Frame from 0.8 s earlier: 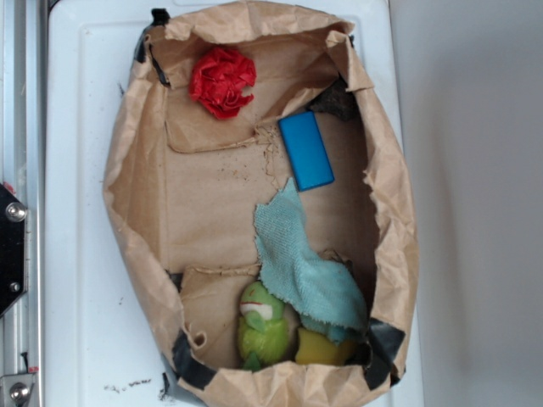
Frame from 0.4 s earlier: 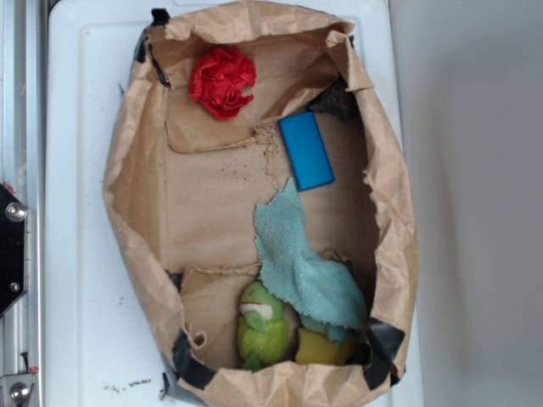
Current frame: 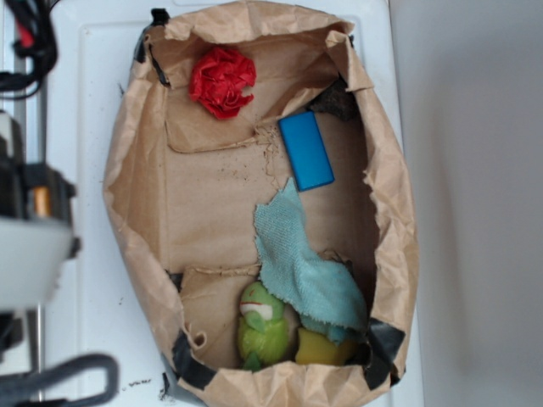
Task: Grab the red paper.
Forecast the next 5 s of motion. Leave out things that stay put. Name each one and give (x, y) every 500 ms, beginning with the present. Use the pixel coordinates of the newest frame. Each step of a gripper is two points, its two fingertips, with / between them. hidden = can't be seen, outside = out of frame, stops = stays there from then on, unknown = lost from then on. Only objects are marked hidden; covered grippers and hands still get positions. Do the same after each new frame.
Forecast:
black robot gripper: outside outside (229, 259)/(259, 140) (229, 224)/(288, 122) (229, 207)/(291, 113) (229, 202)/(290, 110) (223, 181)/(282, 95) (216, 156)/(272, 76) (209, 131)/(261, 58) (205, 129)/(252, 58) (199, 119)/(232, 59)

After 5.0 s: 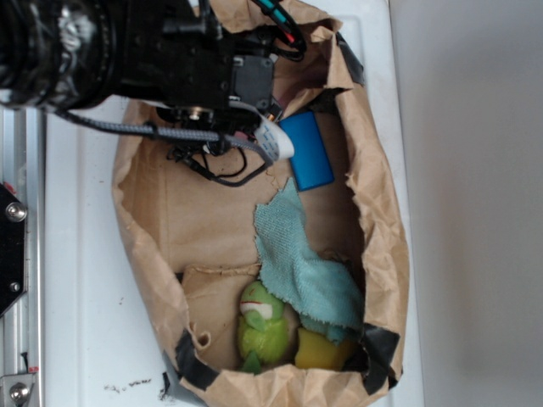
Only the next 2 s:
crumpled red paper: hidden (209, 82) (224, 85) (213, 99) (203, 112)
black robot gripper: (199, 119)/(232, 59) (207, 109)/(231, 67) (238, 118)/(252, 73) (236, 133)/(242, 84) (233, 148)/(233, 94)

